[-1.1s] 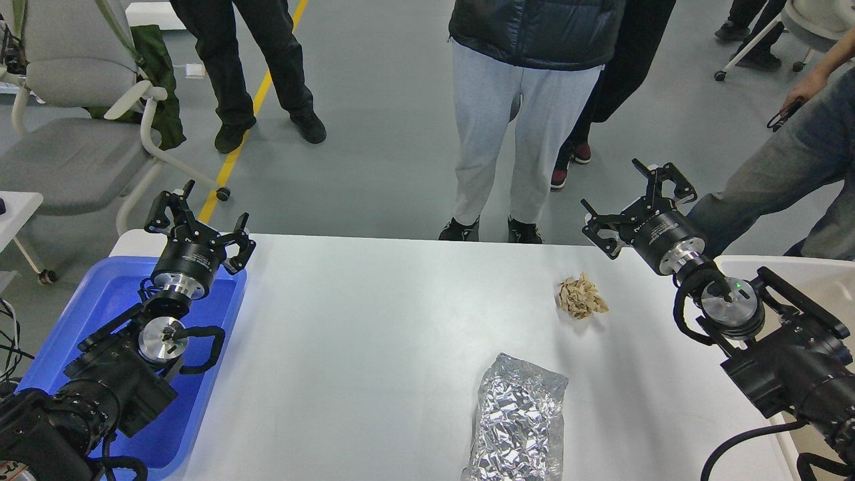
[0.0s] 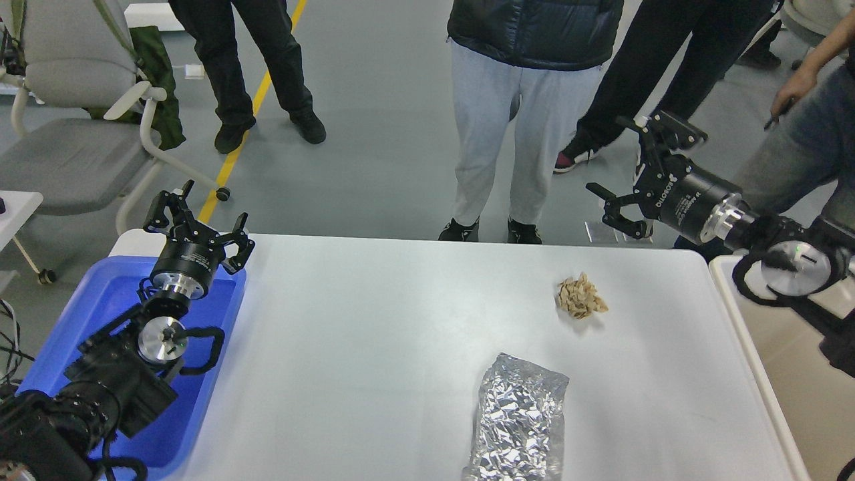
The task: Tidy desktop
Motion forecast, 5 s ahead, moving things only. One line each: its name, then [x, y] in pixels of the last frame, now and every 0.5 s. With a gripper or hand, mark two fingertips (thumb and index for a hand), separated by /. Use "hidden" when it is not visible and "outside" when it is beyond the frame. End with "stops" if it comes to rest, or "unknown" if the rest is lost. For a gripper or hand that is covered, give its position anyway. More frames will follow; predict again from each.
crinkled aluminium foil tray: [517, 424] [517, 424] [517, 424] [517, 424] [517, 424] [517, 424] [517, 424] [517, 424] [519, 425] [530, 429] [547, 419]
bystander's hand: [784, 107]/[772, 116] [784, 106]/[773, 115] [783, 107]/[771, 115] [780, 106]/[768, 113] [776, 102]/[763, 109] [774, 100]/[760, 106] [774, 99]/[760, 103] [778, 91]/[768, 96] [782, 87]/[772, 93] [782, 85]/[773, 89] [779, 89]/[768, 94]
robot's right gripper: [628, 115]/[596, 173] [599, 182]/[615, 231] [589, 296]/[627, 316] [568, 336]/[608, 349] [541, 357]/[580, 368] [536, 376]/[575, 386] [534, 388]/[569, 396] [532, 398]/[562, 404] [538, 409]/[544, 410] [541, 413]/[541, 413] [559, 399]/[559, 399]

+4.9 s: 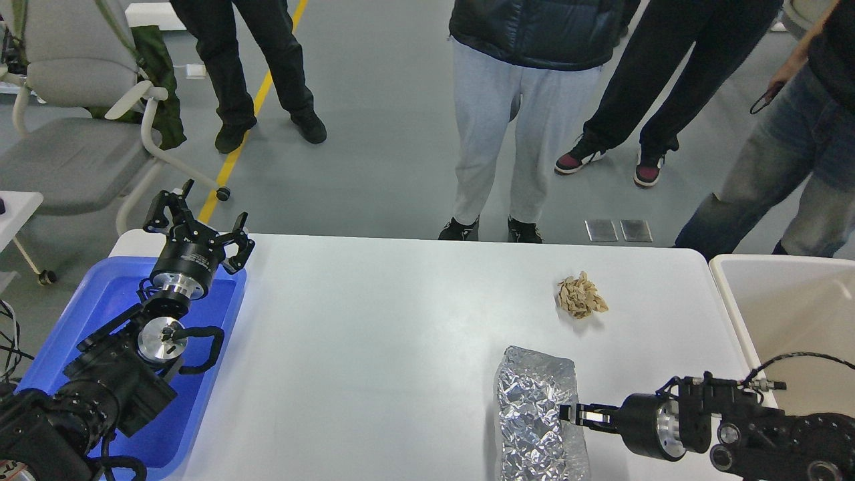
crinkled aluminium foil tray: [541, 422] [597, 392] [623, 363] [701, 319] [779, 310] [827, 312] [843, 338] [829, 352] hidden hidden hidden
bystander's hand: [779, 88]/[768, 94] [776, 93]/[766, 99] [774, 96]/[763, 103] [772, 100]/[759, 105] [772, 104]/[759, 111] [778, 101]/[766, 109] [783, 103]/[771, 111] [785, 102]/[773, 110] [785, 102]/[774, 110] [787, 102]/[775, 111] [797, 106]/[784, 115]
robot's right gripper: [555, 402]/[555, 402] [609, 362]/[609, 362] [639, 330]/[639, 330] [719, 295]/[719, 295] [813, 288]/[813, 288] outside outside outside [830, 327]/outside [826, 263]/outside [794, 201]/[784, 250]

